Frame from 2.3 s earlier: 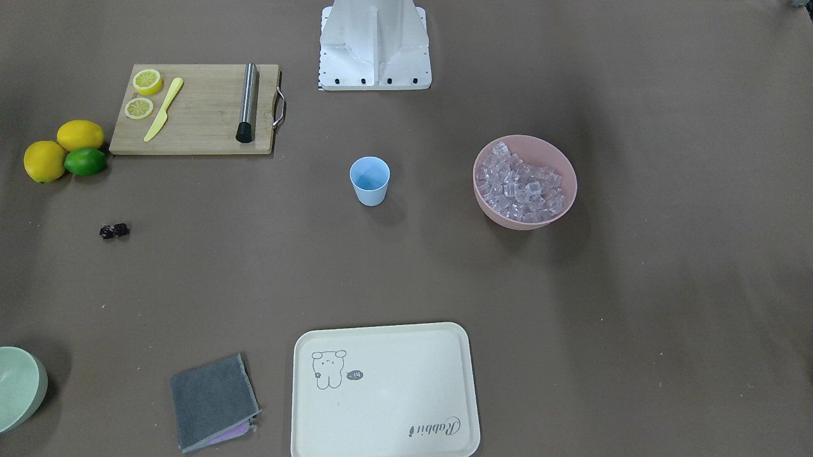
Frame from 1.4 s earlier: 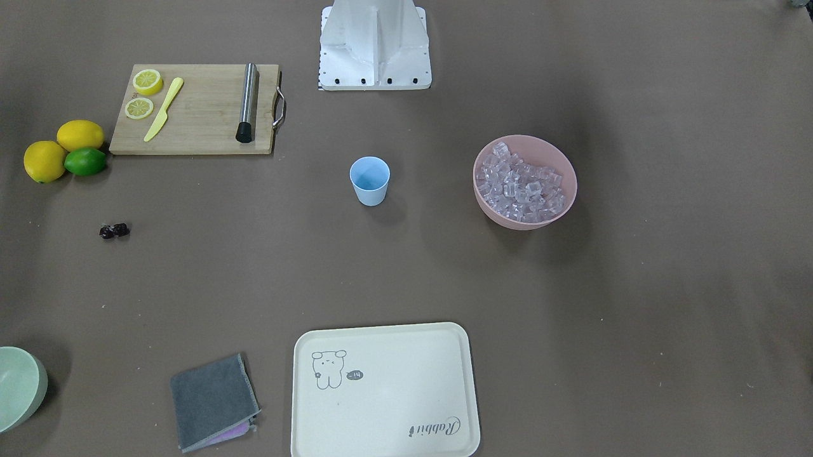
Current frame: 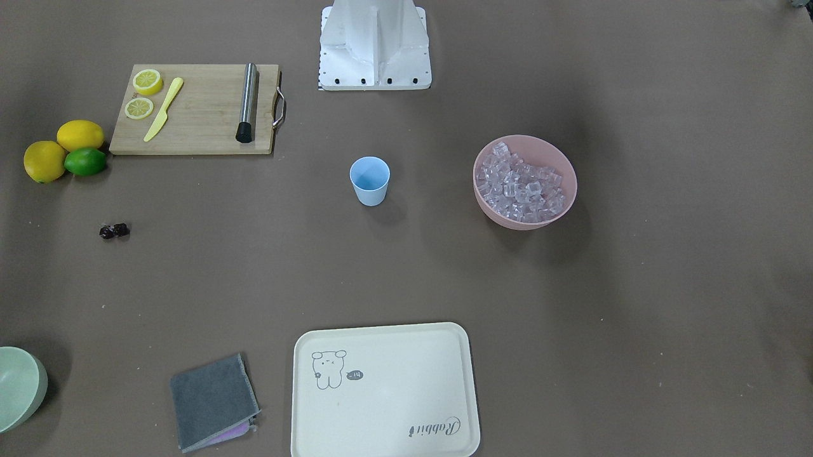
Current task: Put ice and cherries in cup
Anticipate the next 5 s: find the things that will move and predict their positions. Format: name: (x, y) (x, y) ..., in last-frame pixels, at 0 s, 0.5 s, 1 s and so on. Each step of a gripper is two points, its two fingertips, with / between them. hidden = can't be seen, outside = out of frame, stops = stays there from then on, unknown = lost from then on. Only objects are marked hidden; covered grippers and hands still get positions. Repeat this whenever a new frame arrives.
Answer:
robot's left gripper: outside outside outside/(796, 161) (710, 164)/(673, 154) (578, 149)/(545, 142) (529, 138)/(495, 130) (515, 149)/(477, 147) (518, 154)/(484, 154) (525, 156)/(495, 157) stops

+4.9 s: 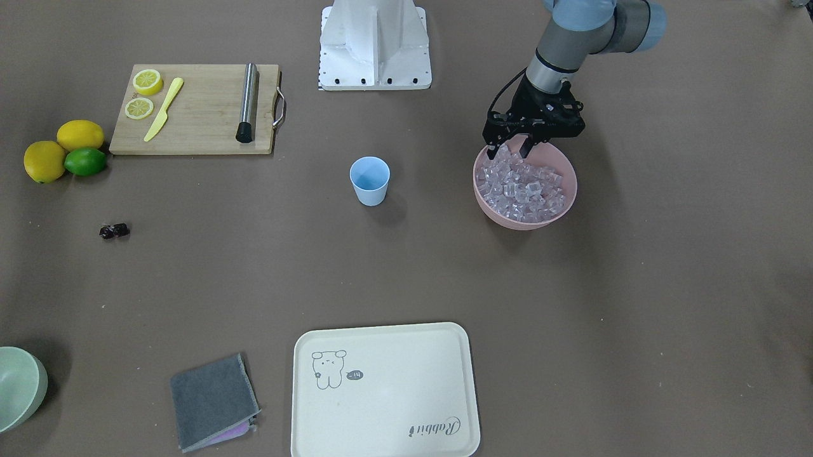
clear ice cube: (503, 154) (503, 153) (502, 153) (502, 152) (504, 151) (499, 150) (484, 152) (452, 154) (400, 158) (375, 168) (372, 183)
robot's left gripper: (521, 156)/(491, 157) (519, 156)/(489, 157) (514, 155)/(487, 156) (507, 157)/(492, 157) (507, 157)/(494, 158) (514, 159)/(501, 159) (495, 162)/(481, 161) (434, 174)/(420, 173) (388, 169)/(374, 169) (376, 170)/(362, 170) (388, 166)/(354, 165)

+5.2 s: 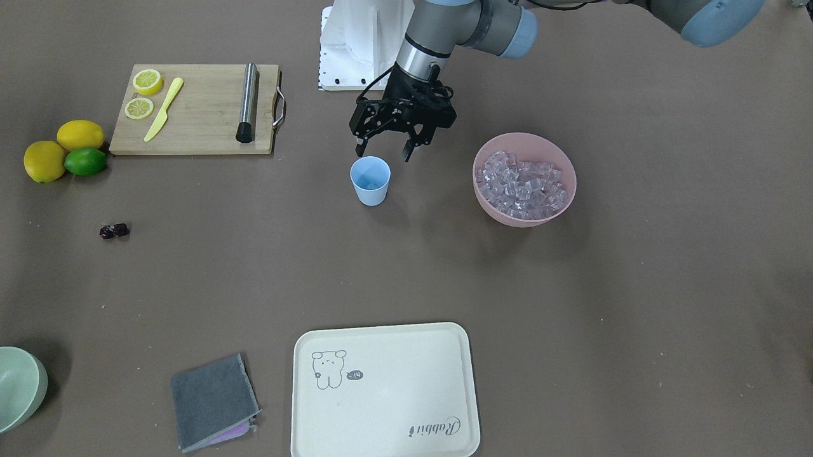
robot's left gripper: (401, 162)/(360, 157) (458, 142)/(415, 135) (531, 154)/(486, 148) (538, 164)/(496, 161) (528, 163)/(490, 162) (523, 156)/(486, 158) (522, 162)/(489, 164) (518, 164)/(490, 166) (513, 163)/(489, 164) (506, 164)/(494, 164) (503, 159)/(490, 159)

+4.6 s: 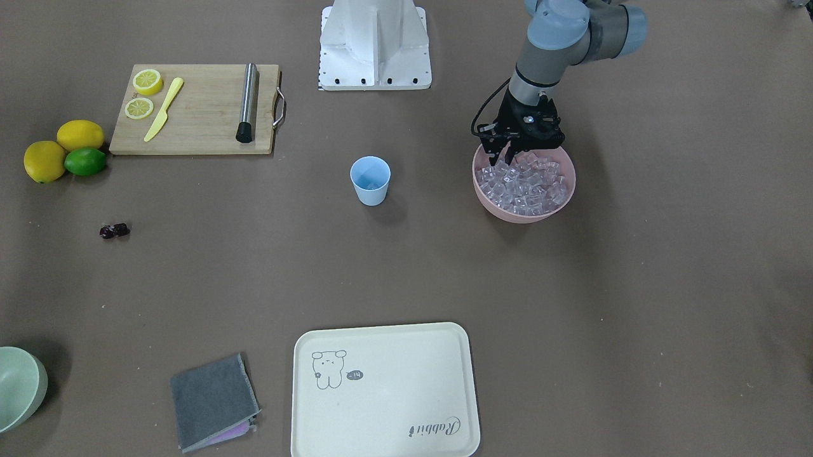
clear ice cube: (500, 159) (498, 152) (476, 150) (434, 158) (389, 169) (377, 170) (372, 177) (370, 184) stops
robot's left gripper: (505, 163)/(493, 164) (502, 157)/(490, 157) (488, 155)/(475, 154) (433, 168)/(420, 169) (397, 177)/(383, 177) (379, 177)/(366, 177) (393, 174)/(359, 173) (429, 159)/(386, 156) (507, 158)/(462, 153) (550, 162)/(504, 157) (537, 161)/(493, 155)

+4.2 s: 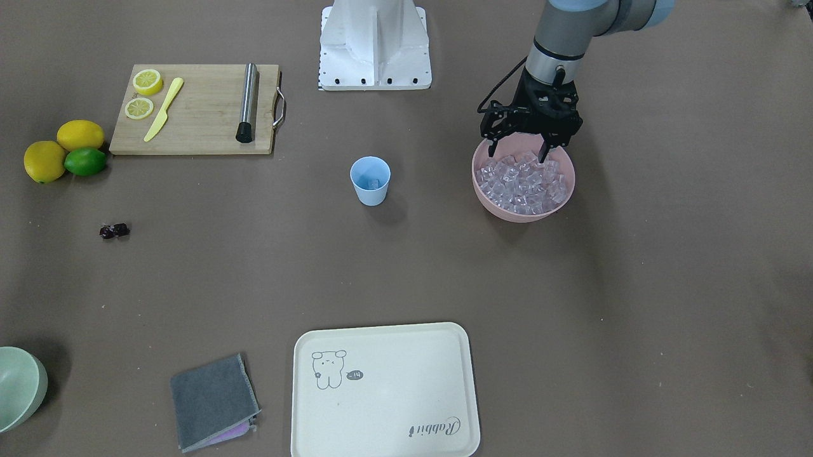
robot's left gripper: (538, 161)/(492, 155) (544, 161)/(500, 155) (533, 164)/(494, 159) (526, 165)/(493, 161) (522, 165)/(492, 161) (514, 166)/(490, 162) (512, 170)/(490, 166) (519, 175)/(497, 172) (521, 179)/(501, 177) stops

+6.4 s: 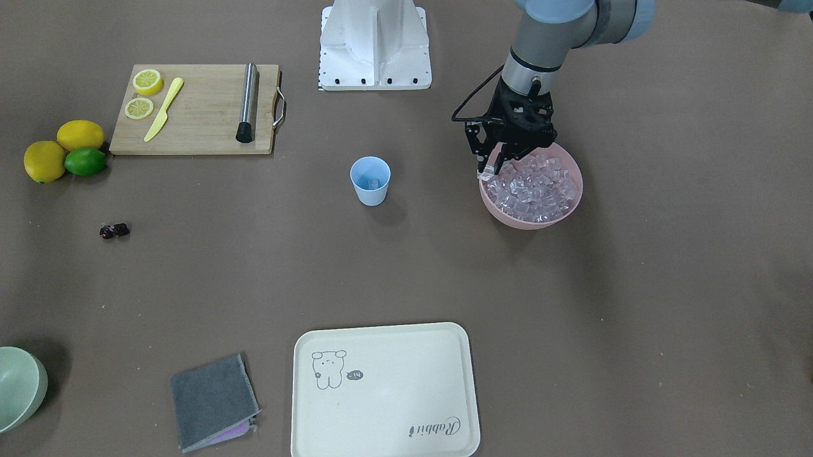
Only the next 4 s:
clear ice cube: (486, 173) (426, 178) (396, 175) (382, 170) (376, 170) (375, 175) (374, 180) stops
robot's left gripper: (485, 172)/(472, 171) (428, 177)/(416, 176) (391, 169)/(380, 168) (383, 167)/(372, 166) (393, 165)/(364, 163) (415, 163)/(372, 158) (511, 159)/(462, 153) (702, 153)/(641, 147) outside
robot's right gripper: outside outside outside outside outside outside (53, 233)/outside (99, 231)/(46, 236) (121, 220)/(71, 226)

